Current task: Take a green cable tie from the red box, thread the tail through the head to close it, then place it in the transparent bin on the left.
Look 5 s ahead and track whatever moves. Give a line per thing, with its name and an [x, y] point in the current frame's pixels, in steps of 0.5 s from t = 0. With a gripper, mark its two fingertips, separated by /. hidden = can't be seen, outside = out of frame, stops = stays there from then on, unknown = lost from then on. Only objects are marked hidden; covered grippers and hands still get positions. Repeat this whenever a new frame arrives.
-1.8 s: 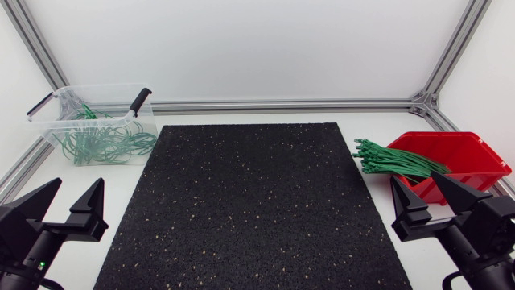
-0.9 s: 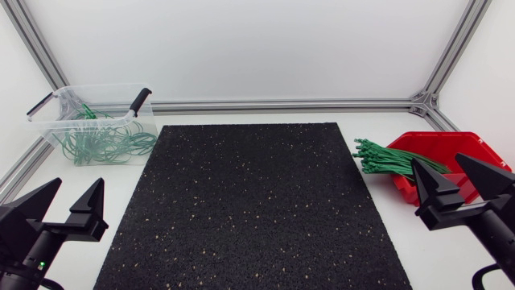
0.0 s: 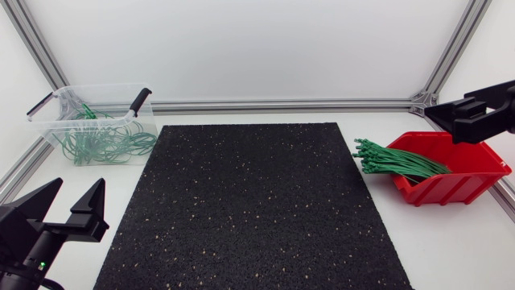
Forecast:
green cable tie: [406, 168] [406, 168] [406, 168] [406, 168] [407, 174] [410, 178] [411, 180] [414, 178] [417, 177] [422, 173] [430, 166]
robot's right gripper: [419, 112]/[464, 96] [410, 151]/[434, 125] [399, 176]/[407, 148] [391, 188]/[395, 163] [385, 191]/[388, 166] [394, 201]/[394, 180] [399, 200]/[399, 180] [392, 186]/[393, 173] [393, 178]/[393, 172] [394, 174]/[394, 173] [403, 160]/[403, 160]

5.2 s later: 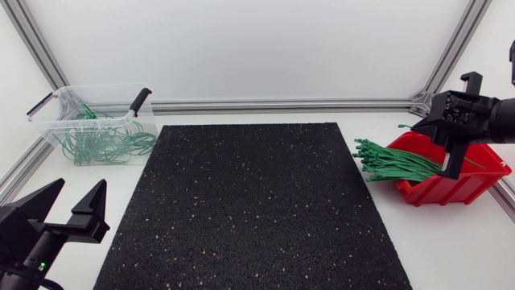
green cable tie: [441, 145] [430, 122] [371, 187] [329, 218] [313, 208] [307, 202] [302, 204] [296, 211] [291, 215] [285, 204] [283, 199]
robot's left gripper: [66, 180]/[110, 182] [66, 180]/[110, 182] [68, 182]/[112, 183] [71, 182]/[114, 184] [73, 182]/[116, 184] [74, 180]/[118, 184] [96, 189]/[133, 191] [120, 190]/[153, 186] [163, 201]/[189, 185] [197, 189]/[221, 157] [224, 197]/[247, 163]
robot's right gripper: [409, 131]/[409, 131] [395, 109]/[395, 109] [334, 168]/[334, 168] [295, 173]/[295, 173] [282, 165]/[282, 165] [277, 154]/[277, 154] [279, 167]/[279, 167] [278, 175]/[278, 175] [264, 179]/[264, 179] [257, 174]/[257, 174] [251, 170]/[251, 170]

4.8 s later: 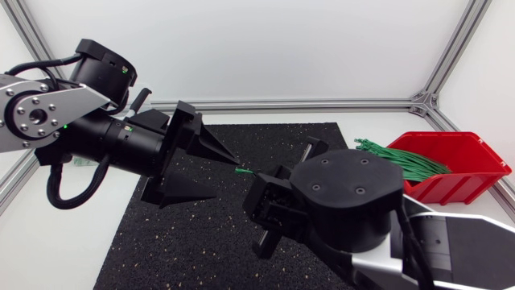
green cable tie: [282, 197] [285, 201] [284, 198] [283, 199] [282, 199] [283, 195] [290, 180] [297, 180] [304, 205] [309, 218] [311, 226]
robot's left gripper: [214, 198]/[239, 164] [235, 200]/[253, 173] [242, 193]/[254, 177] [244, 184]/[251, 174] [245, 178]/[247, 175] [244, 176]/[245, 175] [235, 158]/[235, 157] [242, 165]/[242, 164] [251, 204]/[252, 204] [258, 214]/[258, 214] [256, 216]/[257, 216]
robot's right gripper: [252, 174]/[252, 174] [254, 176]/[254, 176] [253, 173]/[253, 173] [250, 174]/[250, 174] [251, 175]/[251, 175] [251, 180]/[254, 175] [263, 208]/[270, 185] [273, 203]/[274, 180] [273, 212]/[268, 191] [270, 225]/[265, 212] [267, 223]/[267, 222]

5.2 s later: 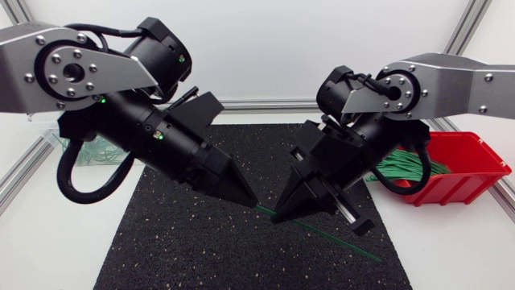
green cable tie: [311, 229] [301, 217] [291, 206] [283, 201] [279, 203] [279, 204] [278, 205] [278, 205] [278, 205] [277, 204] [271, 201]
robot's left gripper: [247, 206]/[255, 209] [244, 146]/[266, 148] [244, 127]/[261, 119] [247, 130]/[261, 120] [251, 132]/[262, 118] [253, 129]/[263, 111] [257, 130]/[263, 119] [259, 130]/[261, 126] [258, 129]/[259, 126] stops
robot's right gripper: [270, 224]/[270, 224] [279, 184]/[279, 184] [258, 150]/[258, 150] [250, 151]/[250, 151] stops

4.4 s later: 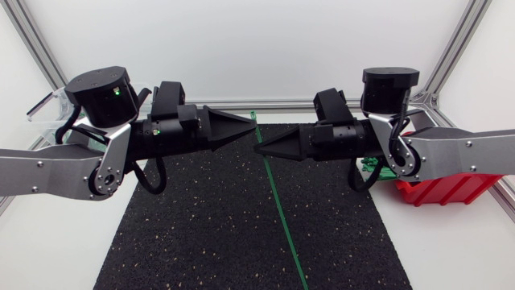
green cable tie: [278, 205] [272, 202] [266, 199] [259, 196] [246, 203] [233, 210] [225, 209] [219, 206] [215, 205] stops
robot's left gripper: [257, 128]/[258, 125] [258, 130]/[259, 129] [258, 129]/[258, 129] [255, 126]/[255, 125] [245, 144]/[245, 144] [236, 148]/[236, 148] [230, 140]/[230, 140] [225, 135]/[225, 135] [217, 127]/[217, 127] [216, 130]/[216, 130] [213, 127]/[213, 127]
robot's right gripper: [252, 149]/[252, 149] [251, 152]/[251, 152] [248, 153]/[248, 153] [245, 157]/[246, 158] [274, 196]/[281, 182] [298, 222]/[303, 190] [298, 206]/[297, 165] [287, 238]/[274, 192] [266, 210]/[252, 177] [242, 243]/[223, 227] [221, 278]/[202, 272]

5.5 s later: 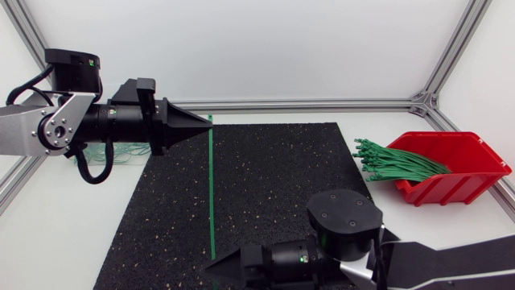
green cable tie: [211, 204] [210, 204] [210, 204] [214, 203] [223, 201] [227, 199] [226, 210] [232, 213] [238, 208] [240, 209] [242, 211]
robot's left gripper: [213, 128]/[213, 128] [211, 127]/[211, 127] [211, 127]/[211, 127] [212, 128]/[212, 128] [211, 124]/[211, 124] [217, 130]/[217, 130] [223, 138]/[223, 138] [225, 137]/[225, 137] [233, 145]/[233, 145] [230, 157]/[230, 157] [227, 168]/[227, 168]
robot's right gripper: [210, 275]/[197, 272] [210, 268]/[205, 266] [213, 271]/[210, 269] [211, 271]/[209, 271] [219, 260]/[219, 260] [222, 254]/[222, 254] [225, 281]/[225, 281] [227, 234]/[227, 234] [232, 220]/[232, 220] [223, 205]/[223, 205] [230, 191]/[230, 191]

